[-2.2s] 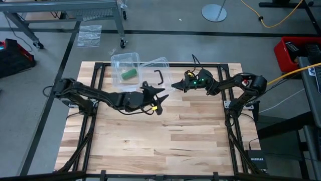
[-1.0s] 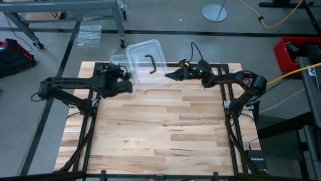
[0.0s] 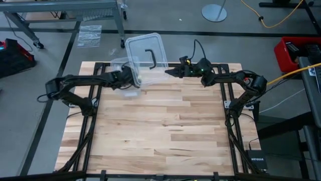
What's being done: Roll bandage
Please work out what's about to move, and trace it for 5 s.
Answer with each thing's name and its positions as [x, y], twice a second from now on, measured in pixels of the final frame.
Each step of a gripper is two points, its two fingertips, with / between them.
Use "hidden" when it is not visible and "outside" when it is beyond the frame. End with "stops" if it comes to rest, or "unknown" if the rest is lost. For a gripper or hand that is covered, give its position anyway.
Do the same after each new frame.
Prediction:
clear plastic lid with black handle: [147, 59] [148, 57] [148, 57] [150, 57] [150, 67] [149, 77] [150, 83] [149, 80] [150, 80] stops
clear plastic box: [126, 77] [142, 83] [151, 84] stops
robot's left gripper: [129, 76]/[134, 78] [151, 80]/[154, 83] [162, 76]/[164, 80] [136, 58]/[141, 61] [120, 53]/[125, 55] [116, 54]/[121, 56] [104, 48]/[110, 51] [112, 52]/[117, 55] [126, 62]/[131, 65] [134, 69]/[138, 73] [135, 69]/[140, 72]
robot's right gripper: [165, 71]/[165, 71] [167, 69]/[167, 69] [169, 66]/[168, 66] [171, 65]/[170, 66] [168, 75]/[168, 75] [167, 83]/[167, 83] [168, 84]/[168, 85] [167, 82]/[167, 83] [167, 83]/[167, 83] [167, 82]/[168, 82] [167, 80]/[168, 81]

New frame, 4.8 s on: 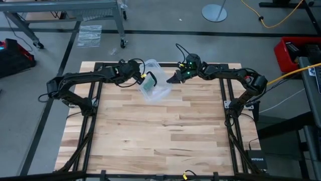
robot's left gripper: [135, 68]/[140, 72] [136, 69]/[140, 73] [136, 69]/[140, 73] [139, 71]/[143, 75] [131, 59]/[136, 62] [109, 56]/[115, 60] [103, 80]/[106, 84] [114, 96]/[116, 101] [124, 98]/[125, 102] [127, 101]/[127, 105] [127, 101]/[127, 106]
robot's right gripper: [167, 82]/[168, 83] [170, 74]/[171, 75] [169, 81]/[170, 82] [169, 86]/[170, 86] [169, 81]/[171, 81] [175, 69]/[174, 69] [186, 66]/[183, 66] [195, 76]/[192, 73] [199, 81]/[201, 78] [197, 86]/[197, 83] [192, 96]/[192, 92]

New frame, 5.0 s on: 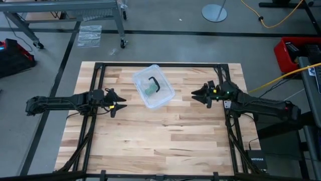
robot's right gripper: [192, 96]/[192, 92] [190, 98]/[192, 94] [191, 100]/[193, 96] [191, 100]/[193, 96] [191, 100]/[193, 96] [193, 98]/[195, 94] [195, 96]/[196, 92] [199, 95]/[199, 91] [199, 95]/[199, 91] [199, 95]/[199, 91] [198, 102]/[198, 97]

